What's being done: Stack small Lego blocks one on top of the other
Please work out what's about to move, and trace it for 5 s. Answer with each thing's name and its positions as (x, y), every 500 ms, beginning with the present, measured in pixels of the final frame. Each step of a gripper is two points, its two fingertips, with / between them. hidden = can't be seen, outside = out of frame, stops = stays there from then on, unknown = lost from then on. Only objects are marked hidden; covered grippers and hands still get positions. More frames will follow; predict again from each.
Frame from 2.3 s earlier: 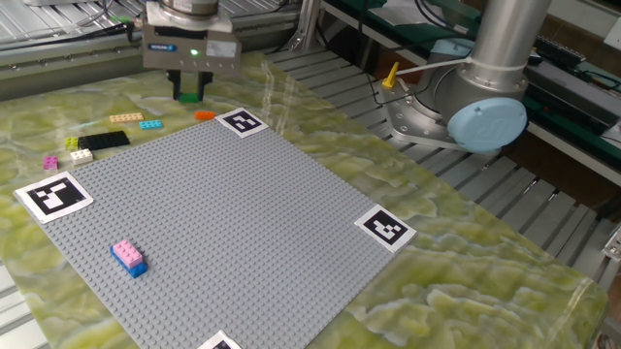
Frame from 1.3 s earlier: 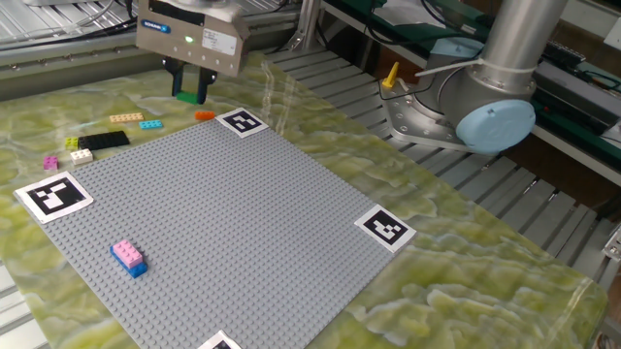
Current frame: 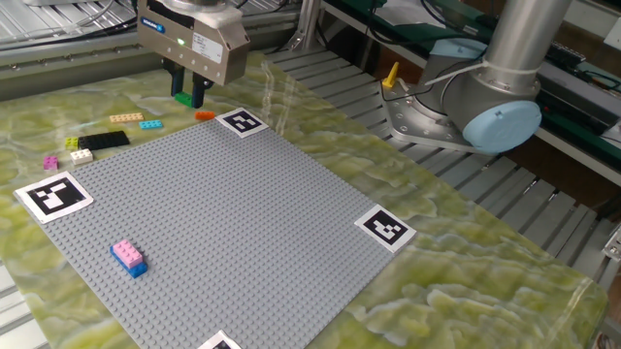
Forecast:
green Lego brick: (186, 100) (184, 99) (180, 84) (180, 78) (183, 91) (180, 121) (173, 149) (165, 163) (163, 167) (155, 198) (138, 242)
robot gripper: (176, 95)/(197, 106) (175, 93)/(194, 105) (171, 79)/(191, 91) (171, 72)/(191, 84) (174, 85)/(193, 98) (172, 115)/(191, 128) (164, 142)/(184, 157) (157, 156)/(177, 173) (153, 159)/(174, 176) (146, 190)/(167, 209) (129, 232)/(150, 254)

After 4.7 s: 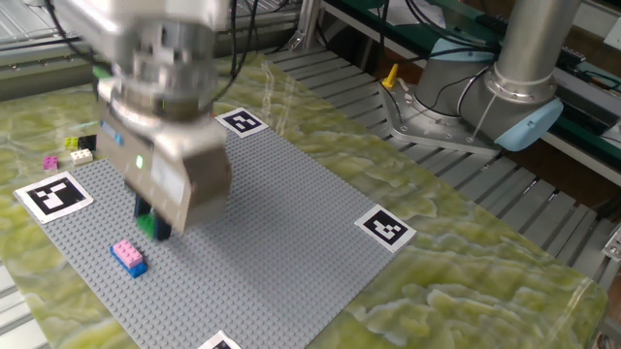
green Lego brick: (149, 226) (131, 252) (127, 248) stops
robot gripper: (141, 217)/(161, 238) (121, 242)/(143, 265) (118, 239)/(139, 260) stops

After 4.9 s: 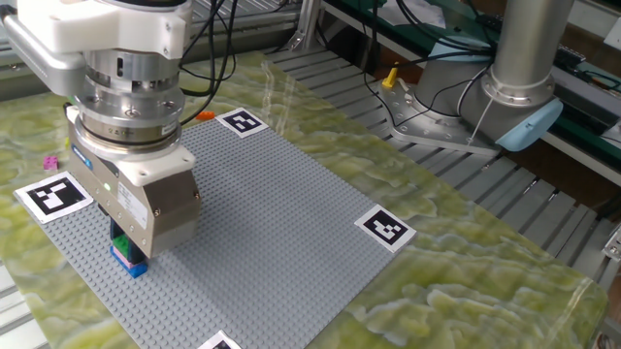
robot gripper: (116, 238)/(136, 259) (116, 238)/(136, 260) (116, 239)/(135, 262) (115, 240)/(135, 263) (115, 240)/(135, 264) (113, 240)/(136, 265) (105, 238)/(140, 270) (99, 232)/(144, 269) (109, 229)/(153, 262) (137, 231)/(172, 257) (130, 239)/(163, 264)

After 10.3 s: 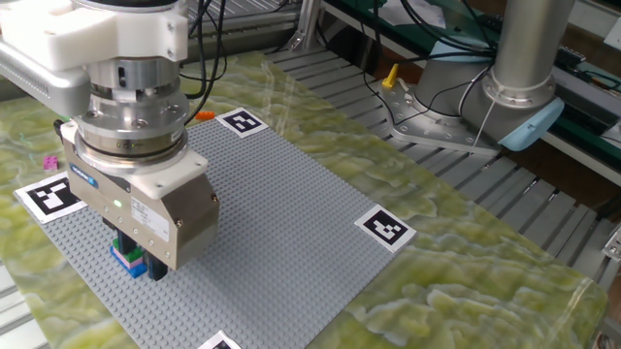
robot gripper: (125, 251)/(157, 278) (127, 245)/(159, 272) (131, 235)/(160, 259) (139, 217)/(159, 233) (142, 206)/(158, 219) (144, 199)/(157, 208) (146, 191)/(155, 197) (158, 193)/(168, 198) (173, 195)/(183, 199) (172, 187)/(183, 191) (166, 171)/(176, 174)

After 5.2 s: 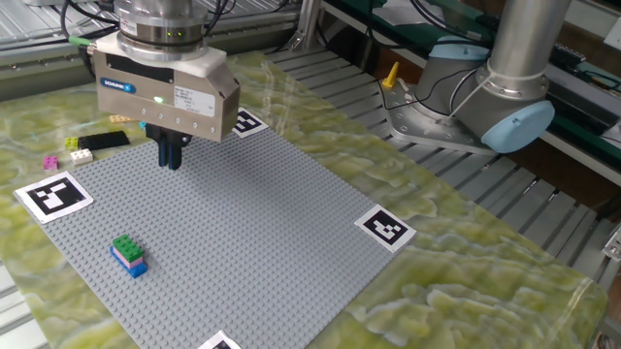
robot gripper: (163, 165)/(174, 168) (162, 161)/(172, 164) (160, 161)/(170, 165) (159, 148)/(170, 151) (153, 137)/(163, 140) (145, 130)/(155, 133) (142, 126)/(152, 129) (142, 125)/(152, 128) (145, 128)/(155, 131) (148, 132)/(158, 135) (150, 135)/(160, 137)

